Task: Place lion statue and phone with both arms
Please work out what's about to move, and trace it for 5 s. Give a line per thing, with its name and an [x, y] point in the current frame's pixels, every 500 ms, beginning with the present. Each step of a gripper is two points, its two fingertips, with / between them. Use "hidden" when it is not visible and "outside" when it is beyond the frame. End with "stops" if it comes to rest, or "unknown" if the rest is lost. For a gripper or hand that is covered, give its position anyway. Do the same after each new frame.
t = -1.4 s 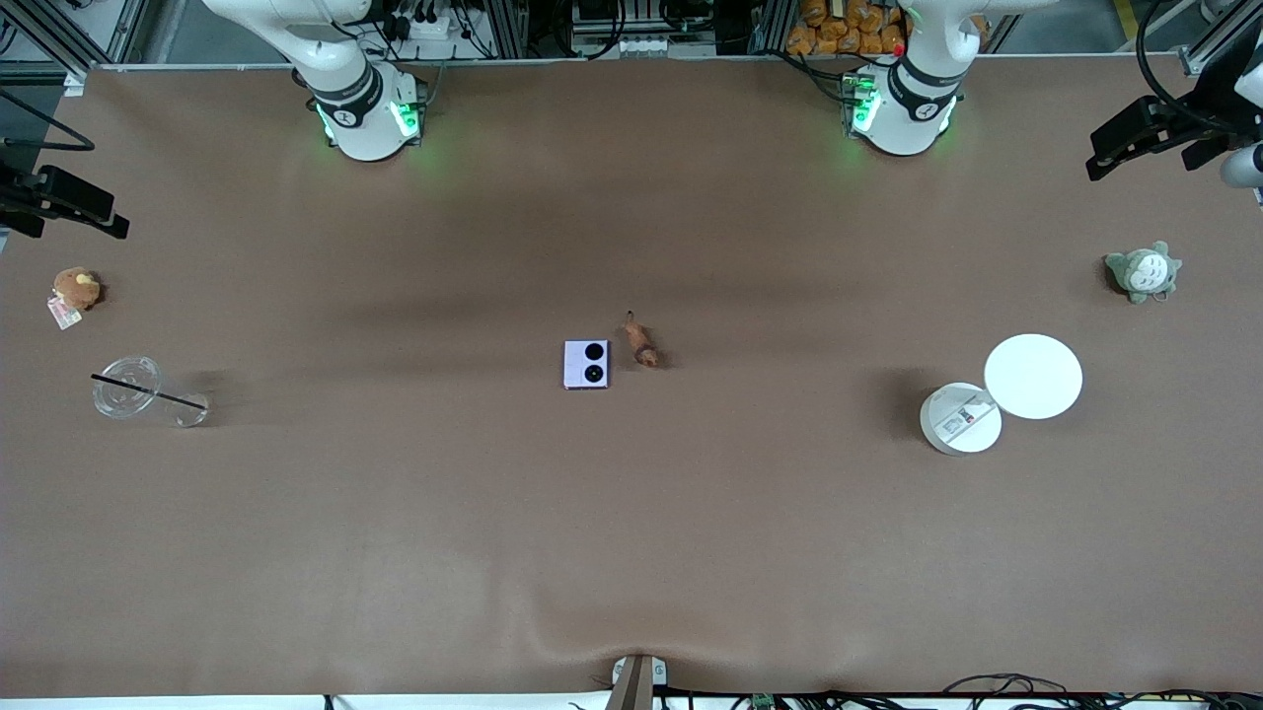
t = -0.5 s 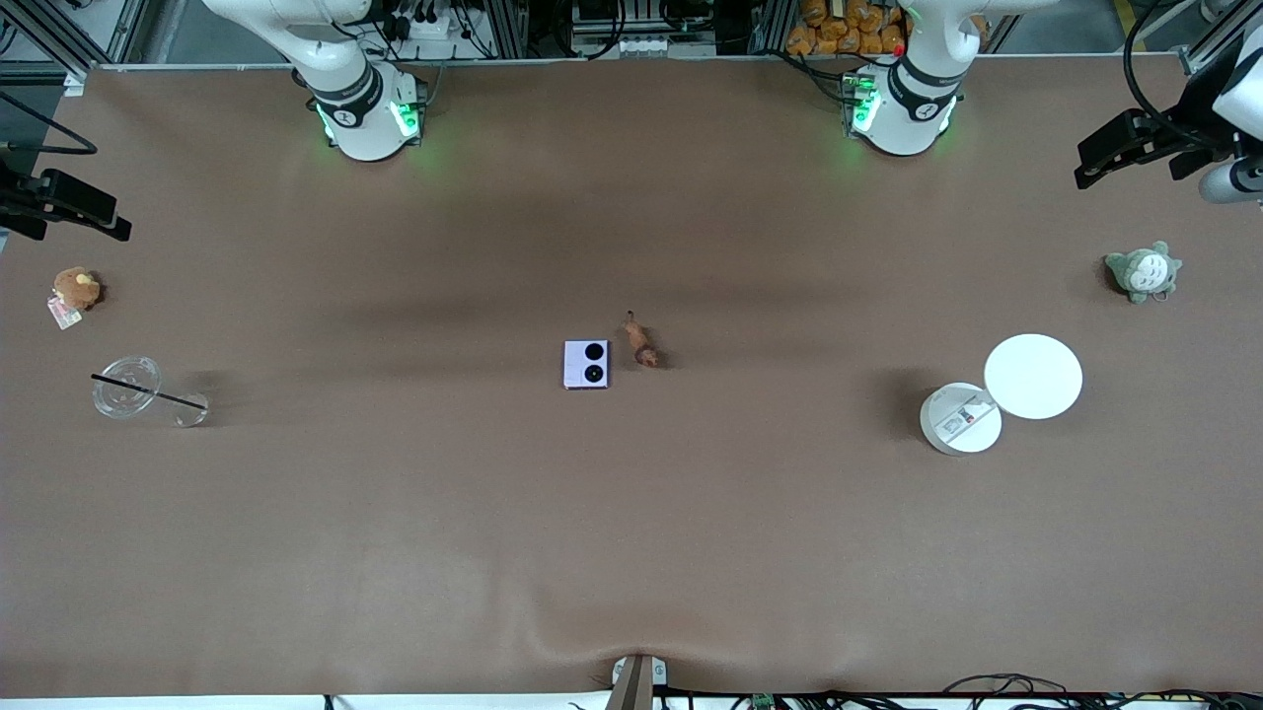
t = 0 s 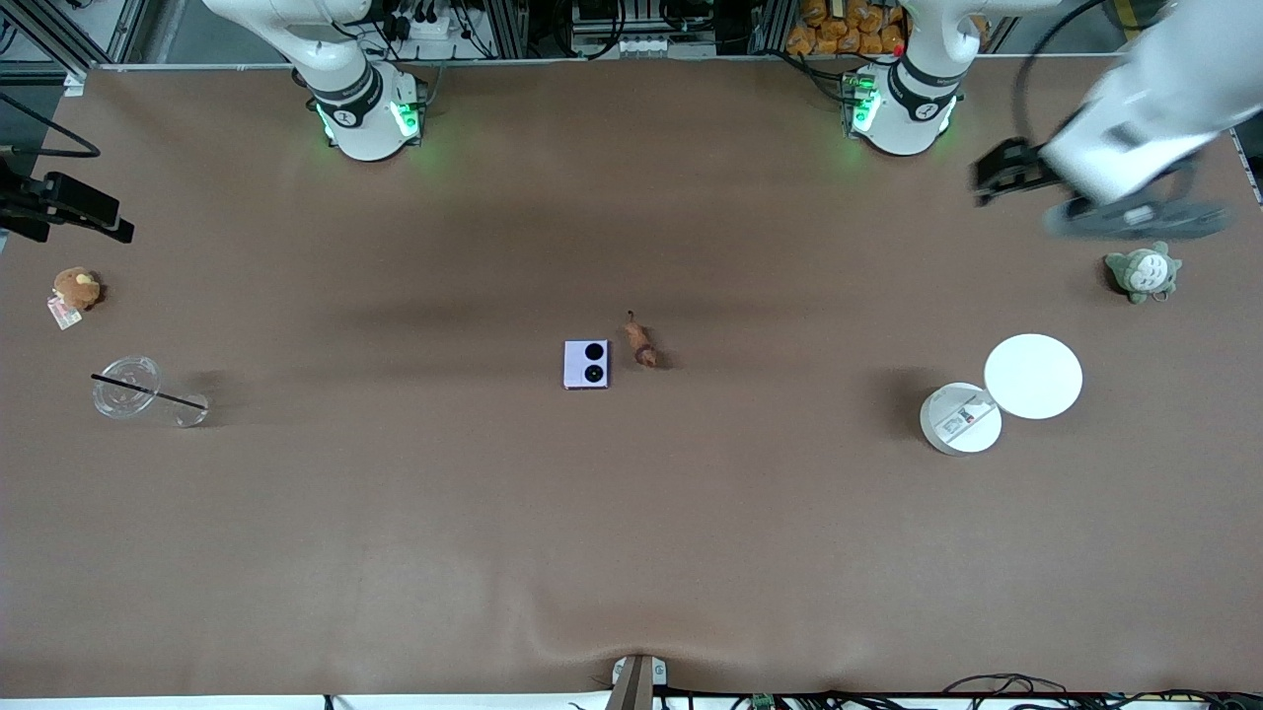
robot's left gripper: [983, 203]/[1067, 204] [796, 285]/[868, 282] [655, 313]/[713, 296] [619, 345]/[666, 319] [627, 352]/[663, 329] [634, 364]/[663, 345] [644, 370]/[661, 360] [679, 393]/[699, 385] [764, 428]/[786, 423] [821, 446]/[843, 442] [858, 447]/[880, 443]
robot's right gripper: [52, 235]/[129, 235] [72, 248]/[147, 247] [111, 254]/[184, 254] [136, 272]/[202, 272] [155, 279]/[218, 282] [208, 283]/[269, 292] [313, 305]/[373, 314] [427, 333]/[485, 334] [512, 365]/[564, 360] [560, 368]/[610, 361] [558, 369]/[607, 364]

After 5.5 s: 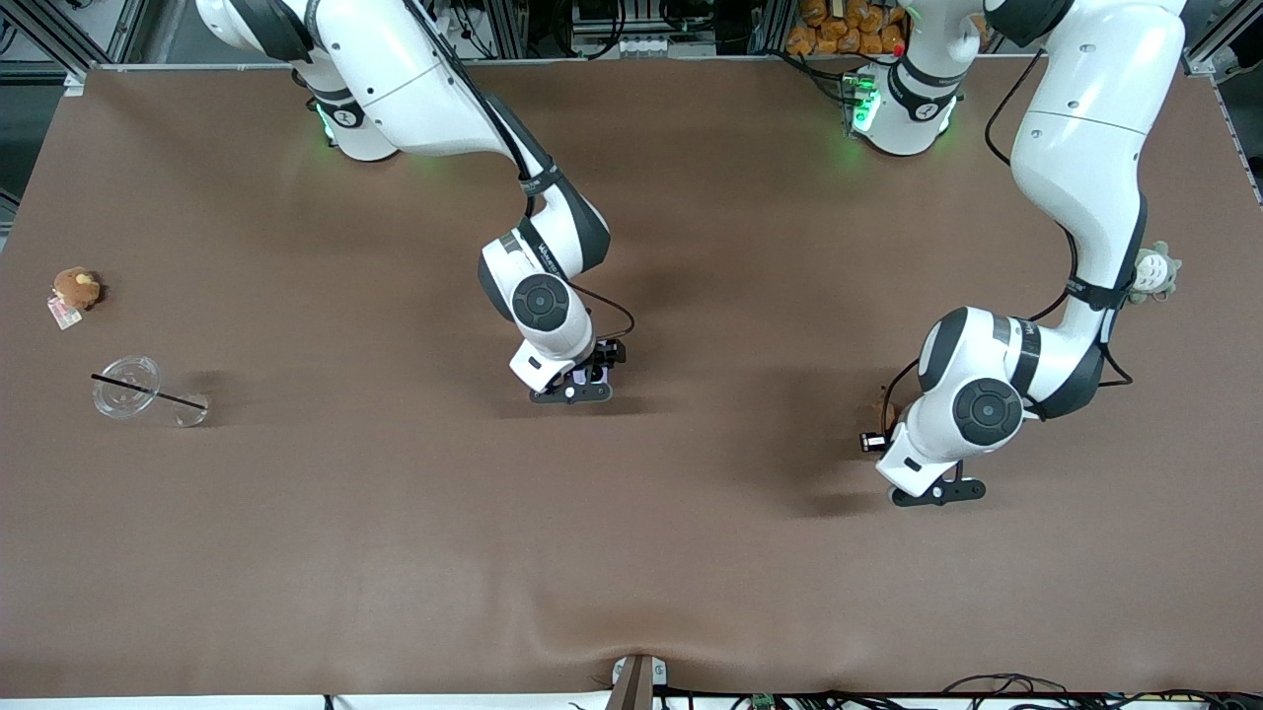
lavender folded phone: [586, 363] [568, 379] [426, 414] [288, 408] [229, 410] [239, 418] [240, 427] stops
robot's left gripper: [880, 448]/[902, 445] [887, 447]/[908, 444] [879, 449]/[922, 442] [869, 437]/[928, 429] [874, 391]/[942, 384] [908, 321]/[984, 310] [962, 269]/[1044, 257] [1032, 253]/[1118, 241] [1086, 253]/[1176, 250] [1084, 243]/[1174, 244] [1084, 231]/[1173, 232]
robot's right gripper: [560, 365]/[609, 361] [551, 377]/[595, 379] [408, 406]/[454, 419] [259, 403]/[304, 409] [216, 410]/[259, 411] [219, 416]/[262, 417] [224, 426]/[267, 428] [217, 426]/[259, 428] [204, 427]/[253, 430] [166, 444]/[222, 443] [124, 387]/[191, 380]

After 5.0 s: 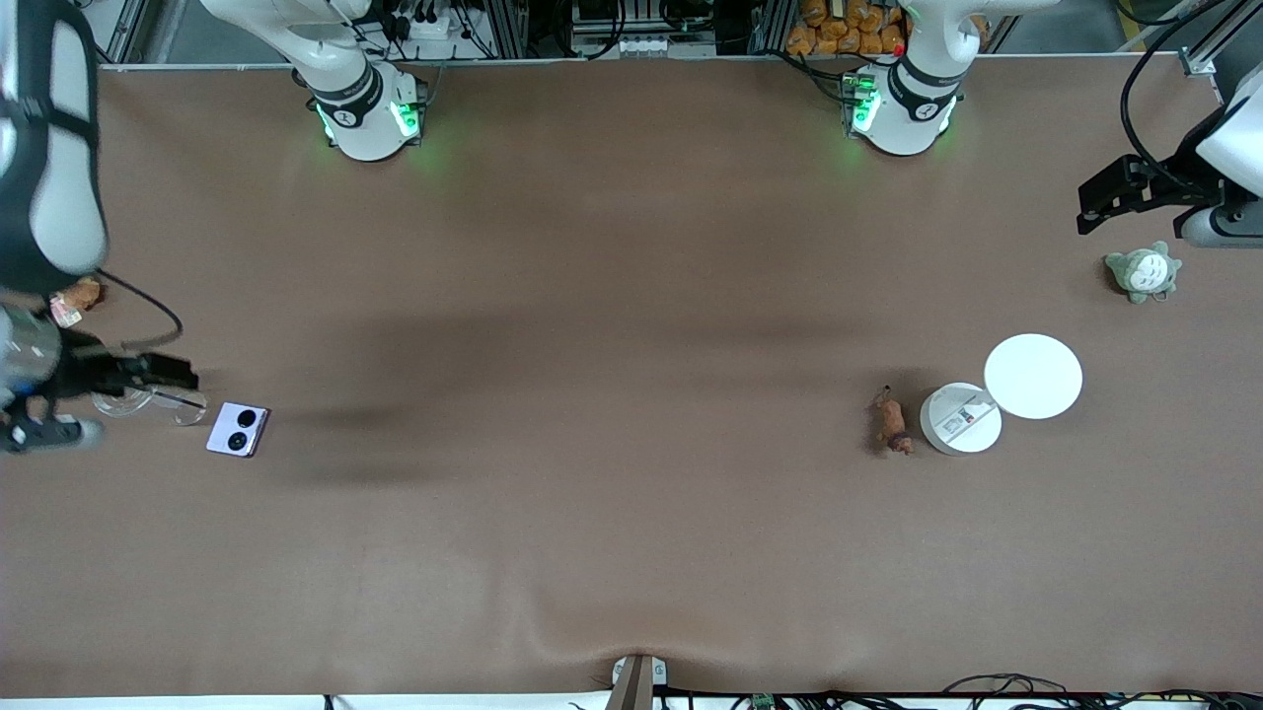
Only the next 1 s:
robot's right gripper: [127, 392]/[194, 385] [71, 286]/[148, 277] [56, 219]/[136, 213]

